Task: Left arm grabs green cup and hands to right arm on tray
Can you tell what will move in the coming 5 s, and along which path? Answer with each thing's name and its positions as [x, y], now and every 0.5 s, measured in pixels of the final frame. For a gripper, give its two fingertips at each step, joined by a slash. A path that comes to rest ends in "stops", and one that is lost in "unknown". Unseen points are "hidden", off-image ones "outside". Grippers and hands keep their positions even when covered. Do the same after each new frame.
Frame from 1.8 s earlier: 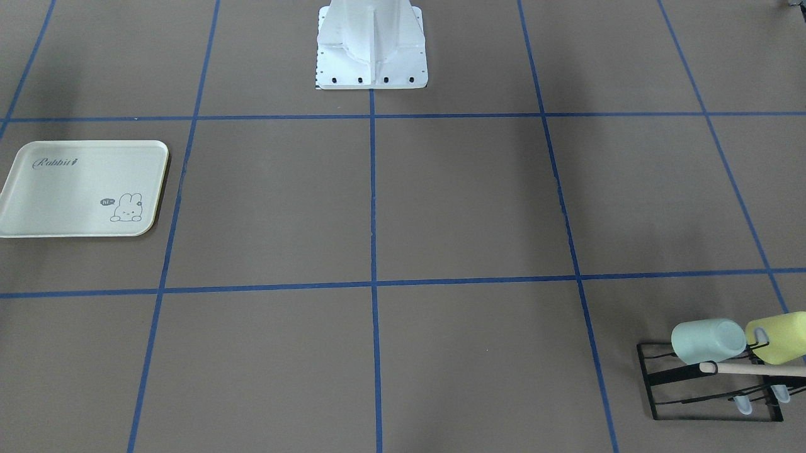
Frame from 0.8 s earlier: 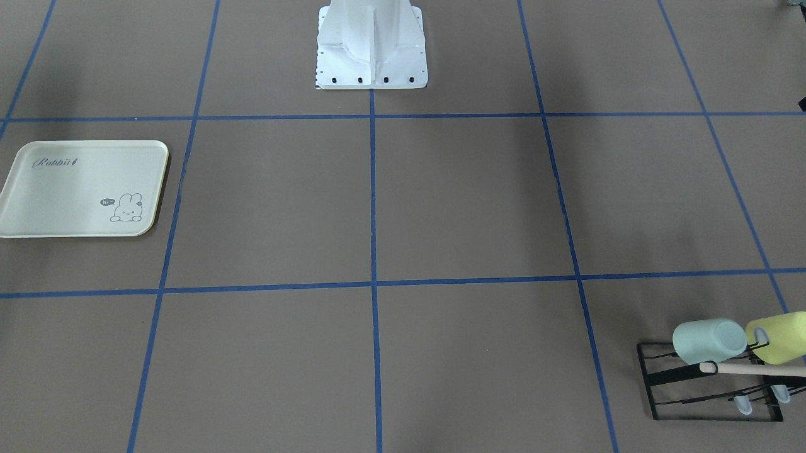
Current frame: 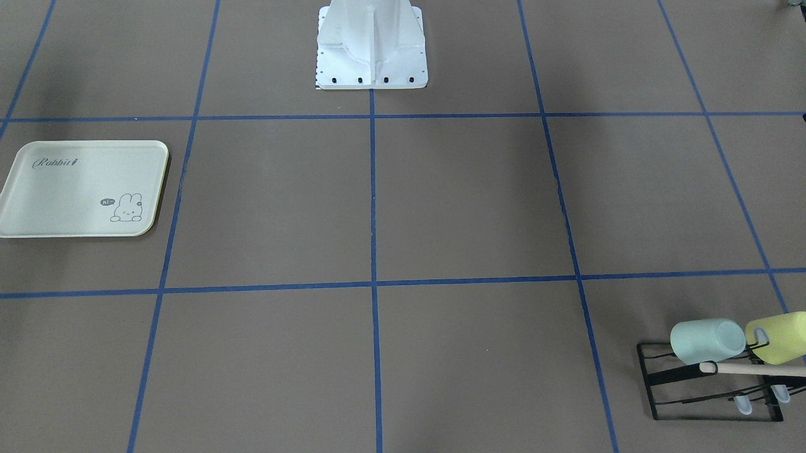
robot's left gripper: outside/[803, 116] outside/[790, 171] [786, 228]/[731, 228] [748, 270]/[694, 269] [739, 296]/[686, 295] [739, 312]/[687, 311] [740, 322]/[688, 321] [740, 326]/[690, 325] [742, 328]/[693, 326] [742, 331]/[694, 330] [735, 334]/[696, 333]

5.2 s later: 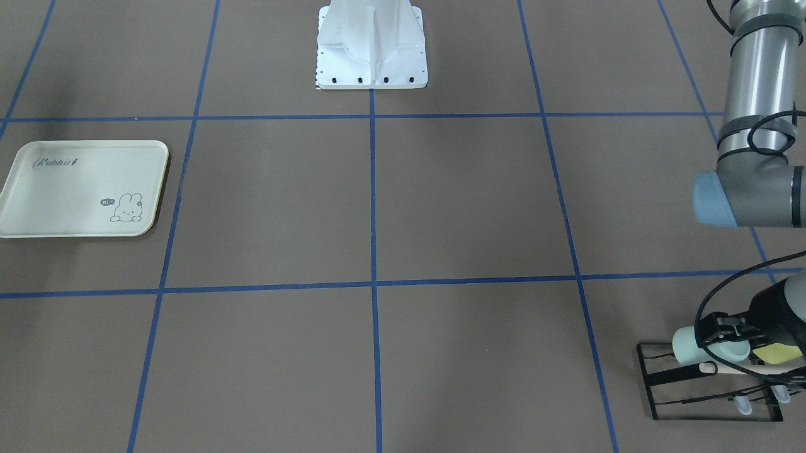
pale green cup: [709, 344] [696, 317] [684, 291] [670, 265] [515, 215] [435, 162] [403, 114] [380, 68] [359, 26] [358, 22] [356, 18]
robot's left gripper: [742, 336]/[702, 335] [782, 330]/[738, 331] [792, 288]/[745, 291] [703, 240]/[664, 249] [546, 198]/[514, 204] [458, 147]/[432, 148] [395, 103]/[377, 98] [372, 46]/[368, 35] [371, 25]/[372, 11] [370, 18]/[372, 4] [368, 15]/[370, 1]
robot's right gripper: outside outside [3, 161]/outside [22, 188]/outside [96, 207]/[42, 227] [183, 188]/[140, 206] [243, 145]/[210, 166] [266, 93]/[243, 122] [287, 49]/[272, 84] [304, 29]/[292, 65] [308, 17]/[298, 55]

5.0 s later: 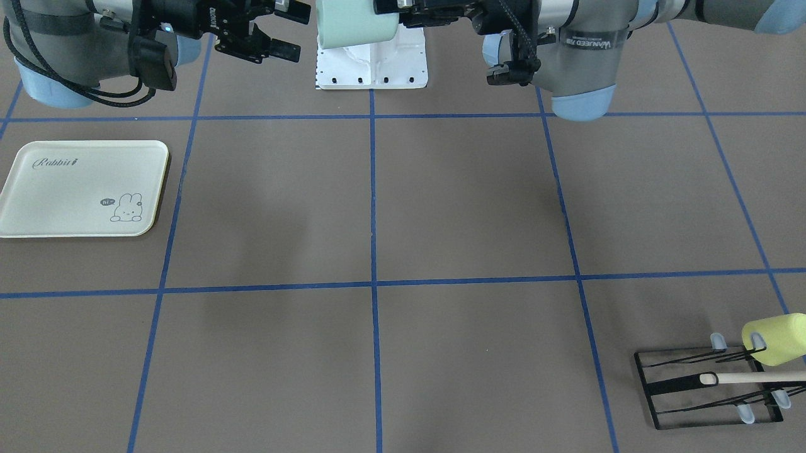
pale green cup: [356, 18] [347, 11] [342, 9] [337, 8] [331, 9] [321, 13] [311, 17] [256, 69] [185, 135] [130, 155] [93, 164]
robot's left gripper: [367, 15]/[369, 1] [356, 8]/outside [350, 4]/outside [347, 6]/outside [344, 5]/outside [352, 9]/outside [377, 20]/[382, 6] [442, 86]/[449, 76] [486, 138]/[474, 134] [503, 158]/[485, 161] [508, 159]/[487, 165]
robot's right gripper: [309, 16]/[299, 54] [317, 11]/[309, 49] [324, 12]/[317, 42] [324, 14]/[322, 26] [321, 12]/[319, 22] [314, 14]/[313, 15] [298, 21]/[298, 22] [257, 76]/[257, 77] [169, 140]/[168, 140] [102, 170]/[101, 171] [62, 178]/[61, 178]

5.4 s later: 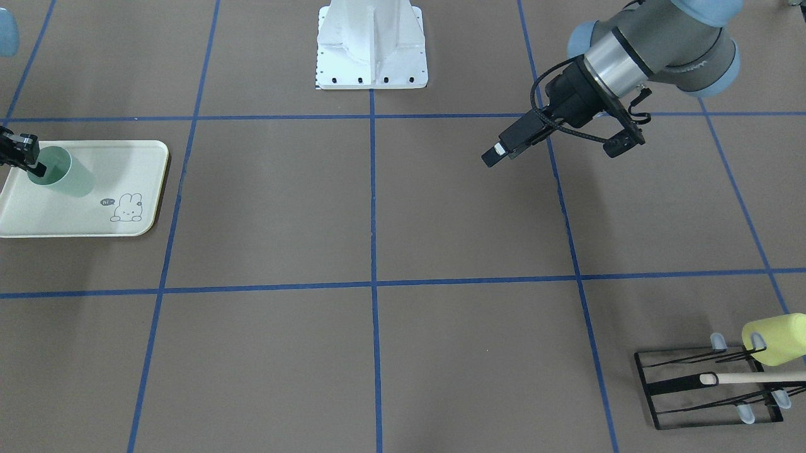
robot's left gripper: [505, 154]/[484, 159] [504, 150]/[483, 156] [503, 150]/[482, 155] [503, 147]/[482, 152] [504, 146]/[482, 151] [545, 157]/[518, 161] [680, 176]/[647, 173] outside/[783, 154] outside outside outside
robot's right gripper: [42, 177]/[41, 177] [38, 176]/[36, 176] [35, 176]/[33, 176] [36, 179]/[29, 179] [42, 174]/[2, 175] [11, 164]/outside outside outside outside outside outside

